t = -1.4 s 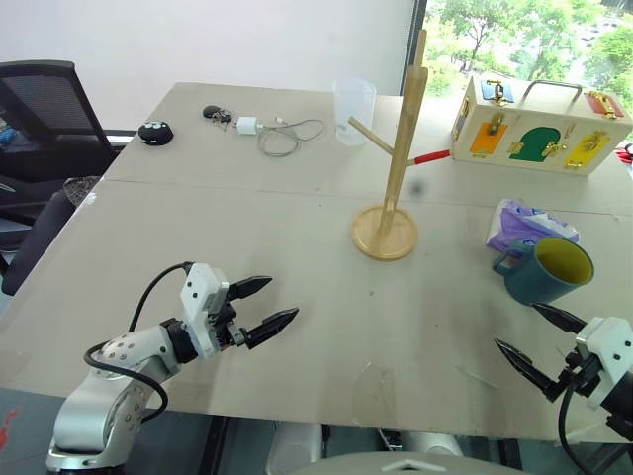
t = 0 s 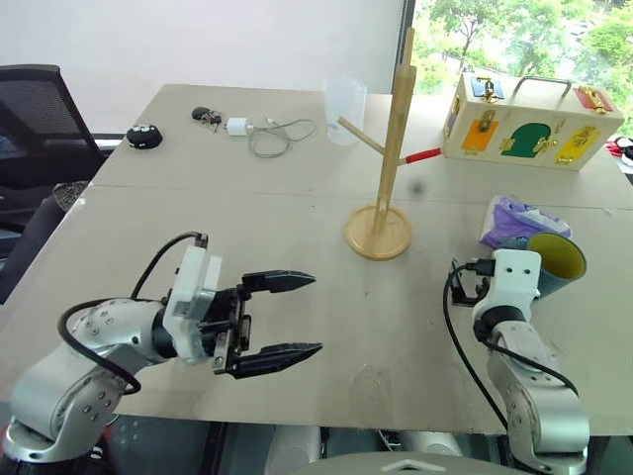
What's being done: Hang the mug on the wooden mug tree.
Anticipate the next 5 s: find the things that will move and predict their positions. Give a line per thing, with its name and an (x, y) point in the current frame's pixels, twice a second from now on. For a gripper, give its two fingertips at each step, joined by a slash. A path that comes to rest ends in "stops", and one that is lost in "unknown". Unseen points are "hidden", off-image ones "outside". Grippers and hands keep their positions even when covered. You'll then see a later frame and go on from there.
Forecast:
teal mug with yellow interior: (543, 265) (542, 256) (539, 243) (555, 259) (574, 263) (594, 267) (599, 266) (597, 253) (514, 177) (475, 150) (436, 162)
purple tissue pack: (524, 226) (526, 216) (525, 203) stops
left gripper: (315, 279)/(322, 345) (310, 278)/(318, 344) (303, 277)/(313, 341) (303, 271)/(315, 334) (302, 269)/(317, 328) (302, 268)/(318, 323) (302, 267)/(318, 322) (304, 265)/(321, 320) (294, 255)/(316, 309) (287, 244)/(311, 299) (283, 247)/(311, 299)
right gripper: (455, 259)/(518, 258) (476, 255)/(523, 256) (504, 251)/(533, 254) (502, 256)/(539, 261) (500, 254)/(552, 259) (502, 252)/(567, 259) (537, 256)/(571, 263) (553, 253)/(581, 261) (463, 206)/(487, 202) (433, 191)/(453, 181) (409, 195)/(426, 178)

